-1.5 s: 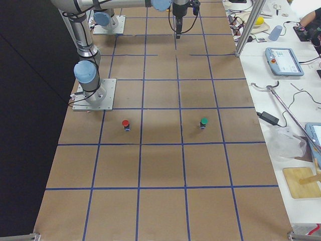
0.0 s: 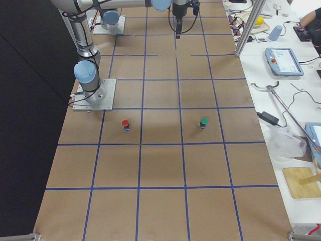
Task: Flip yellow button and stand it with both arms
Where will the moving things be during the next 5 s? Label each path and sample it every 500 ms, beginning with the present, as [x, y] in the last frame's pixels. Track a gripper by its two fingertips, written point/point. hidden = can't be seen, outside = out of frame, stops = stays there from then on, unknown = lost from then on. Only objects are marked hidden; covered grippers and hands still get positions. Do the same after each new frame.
robot's left gripper: outside outside outside/[167, 1] [171, 2]/[166, 5] [170, 2]/[166, 5] [170, 3]/[168, 5] outside/[169, 0] [170, 2]/[168, 2] [167, 2]/outside [169, 2]/outside [168, 6]/[168, 0]
robot's right gripper: [178, 28]/[178, 38] [178, 28]/[178, 38] [178, 28]/[178, 38] [177, 28]/[178, 38] [177, 28]/[178, 38] [177, 28]/[178, 38] [178, 28]/[178, 38] [178, 28]/[178, 38] [180, 30]/[179, 41] [172, 32]/[166, 44] [169, 31]/[163, 44]

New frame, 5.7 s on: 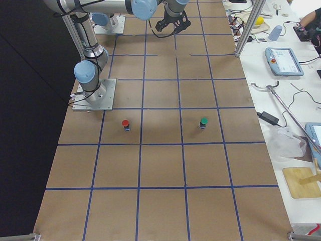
yellow push button: hidden hidden hidden hidden hidden hidden hidden [167, 20] [164, 36] [161, 51] [161, 70]
robot's left gripper: [169, 7]/[169, 0] [169, 7]/[169, 0] [170, 8]/[170, 1] [170, 8]/[170, 1] [170, 7]/[170, 0] [171, 8]/outside [169, 9]/outside [168, 13]/[166, 1] [172, 15]/[169, 13] [173, 6]/[171, 10] [173, 1]/[172, 6]
robot's right gripper: [173, 21]/[160, 30] [175, 14]/[160, 16] [176, 9]/[161, 10] [176, 9]/[163, 10] [173, 9]/[167, 10] [173, 11]/[167, 12] [174, 12]/[167, 14] [170, 20]/[166, 24] [164, 32]/[162, 37] [165, 46]/[166, 51] [165, 66]/[168, 72]

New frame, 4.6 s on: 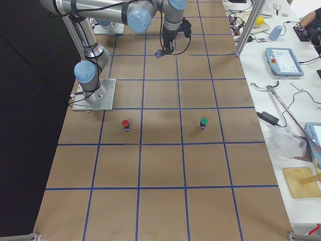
yellow push button: [160, 53] [161, 73] [162, 93] [162, 107] [161, 114] [160, 120] [159, 122] hidden hidden hidden [159, 122]
robot's left gripper: [173, 5]/[171, 9] [173, 0]/[172, 5] outside/[173, 2] outside/[173, 2] outside/[173, 1] stops
robot's right gripper: [165, 48]/[167, 54] [164, 70]/[168, 75] [161, 90]/[167, 93] [159, 106]/[166, 107] [161, 114]/[167, 114] [159, 118]/[165, 118] [157, 117]/[163, 118] [152, 117]/[166, 121] [159, 109]/[173, 115] [166, 79]/[180, 87] [172, 49]/[183, 59]

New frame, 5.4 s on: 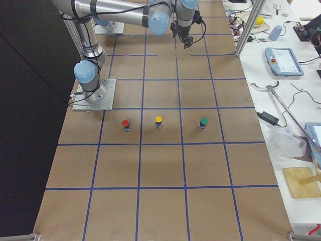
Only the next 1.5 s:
robot's right gripper: [175, 37]/[185, 47] [175, 28]/[182, 38] [174, 23]/[176, 33] [175, 23]/[176, 32]

